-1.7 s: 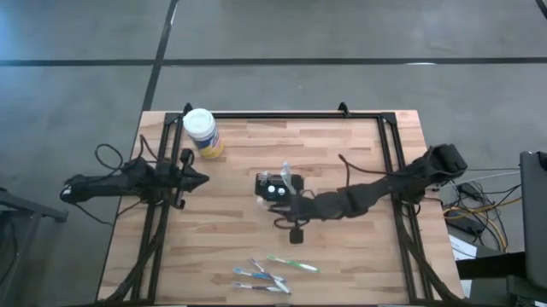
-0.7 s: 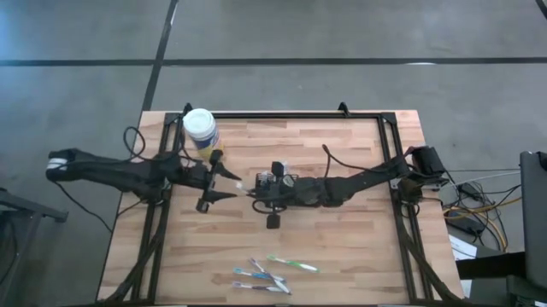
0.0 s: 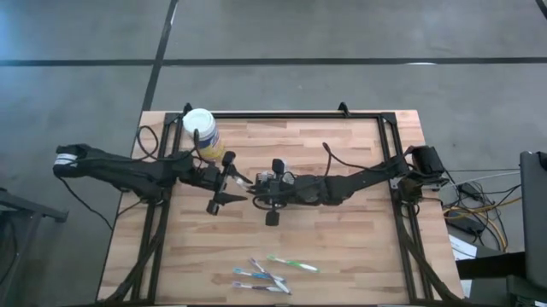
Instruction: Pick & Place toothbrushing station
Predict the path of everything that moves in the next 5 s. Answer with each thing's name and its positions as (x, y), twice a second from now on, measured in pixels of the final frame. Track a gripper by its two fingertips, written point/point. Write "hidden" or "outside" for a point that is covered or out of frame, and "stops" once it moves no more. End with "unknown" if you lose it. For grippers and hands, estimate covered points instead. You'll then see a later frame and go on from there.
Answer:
pale pink toothbrush: (245, 187) (244, 186) (233, 184) (212, 182) (201, 181) (200, 178) (220, 177) (242, 178) (251, 179) (260, 180) (264, 181)
robot's left gripper: (250, 180)/(246, 196) (249, 187)/(248, 190) (236, 187)/(235, 188) (213, 183)/(212, 185) (199, 181)/(199, 182) (207, 182)/(207, 184) (216, 171)/(216, 173) (251, 179)/(251, 181) (264, 181)/(263, 183) (270, 185)/(270, 187) (270, 180)/(269, 190)
robot's right gripper: (247, 189)/(247, 188) (247, 189)/(247, 188) (251, 193)/(253, 183) (293, 182)/(294, 181) (331, 180)/(331, 180) (337, 179)/(337, 179) stops

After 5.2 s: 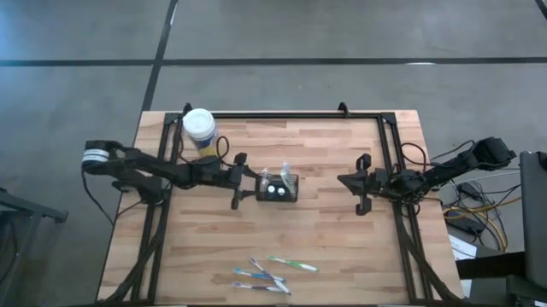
green and white toothbrush: (293, 263) (293, 263) (293, 263) (293, 263) (293, 263) (293, 263) (293, 263) hidden hidden (294, 232) (316, 202)
robot's left gripper: (267, 177)/(265, 190) (235, 172)/(233, 184) (215, 183)/(215, 183) stops
robot's right gripper: (338, 177)/(338, 177) (338, 177)/(338, 177) (337, 178)/(337, 178) (321, 182)/(321, 181) (295, 224)/(295, 221) (293, 261)/(293, 247) (291, 271)/(292, 258) (293, 269)/(293, 258) (296, 256)/(296, 255) (290, 231)/(290, 231) (320, 202)/(320, 201)

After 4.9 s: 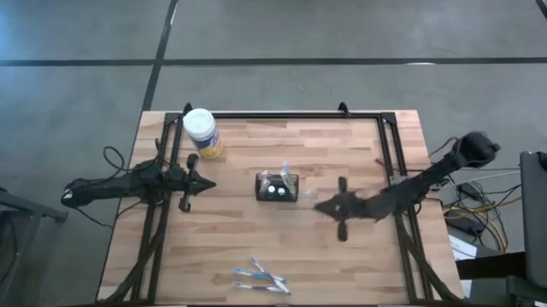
green and white toothbrush: (316, 204) (317, 193) (317, 182) (297, 177) (295, 175) (294, 173) (292, 172) (289, 173) (289, 176) stops
robot's right gripper: (313, 208)/(313, 208) (336, 188)/(336, 187) (315, 183)/(315, 183) (296, 177)/(296, 177) (291, 179)/(291, 179) (295, 170)/(295, 170) (293, 170)/(293, 170) (288, 174)/(288, 173) (286, 177)/(289, 172) (287, 175)/(291, 166) (289, 171)/(289, 170)

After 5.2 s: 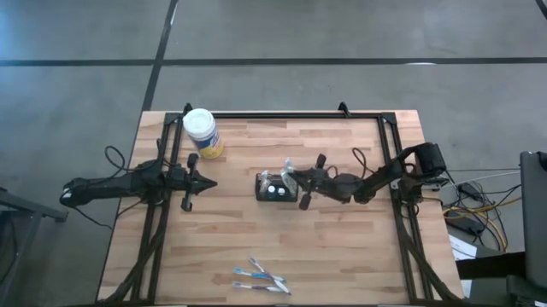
robot's right gripper: (289, 172)/(289, 171) (289, 172)/(289, 172) (289, 176)/(292, 169) (304, 178)/(307, 167) (335, 181)/(335, 181) (345, 182)/(345, 182) (344, 184)/(344, 184) (342, 186)/(342, 185) (341, 187)/(341, 187) (341, 187)/(341, 187) (338, 190)/(338, 190)

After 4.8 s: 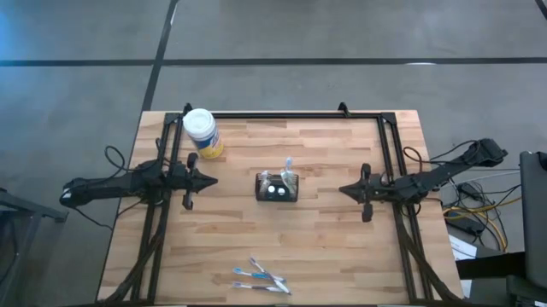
robot's left gripper: (217, 182)/(217, 182) (218, 183)/(218, 183) (218, 182)/(218, 183) (218, 182)/(218, 183) (217, 187)/(217, 188) (214, 191)/(214, 192) (229, 204)/(226, 213) (254, 238)/(248, 249) (270, 266)/(262, 276) (267, 268)/(260, 277) (267, 261)/(261, 269)

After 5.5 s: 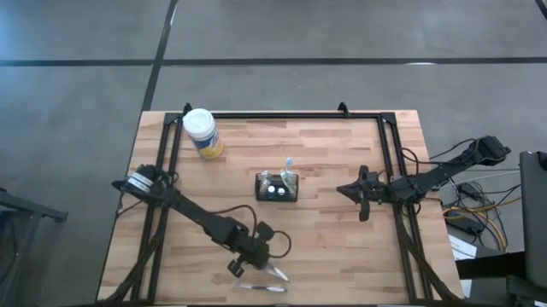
purple and white toothbrush: (268, 265) (276, 258) (273, 230) (266, 217) (262, 207) (263, 207) (265, 209) (268, 210) (268, 208) stops
robot's left gripper: (265, 258)/(265, 258) (269, 247)/(269, 247) (267, 223)/(267, 223) (257, 204)/(257, 204) (252, 197)/(252, 197) (251, 198)/(251, 198) (255, 200)/(255, 200) (248, 201)/(248, 203) (213, 213)/(212, 218) (216, 184)/(216, 189) (241, 186)/(241, 201)
robot's right gripper: (336, 189)/(336, 189) (337, 188)/(337, 188) (331, 189)/(331, 189) (295, 210)/(295, 198) (269, 216)/(268, 202) (263, 213)/(263, 200) (263, 215)/(262, 211) (262, 213)/(262, 212) (262, 219)/(262, 219) (257, 206)/(256, 205) (256, 202)/(256, 201)

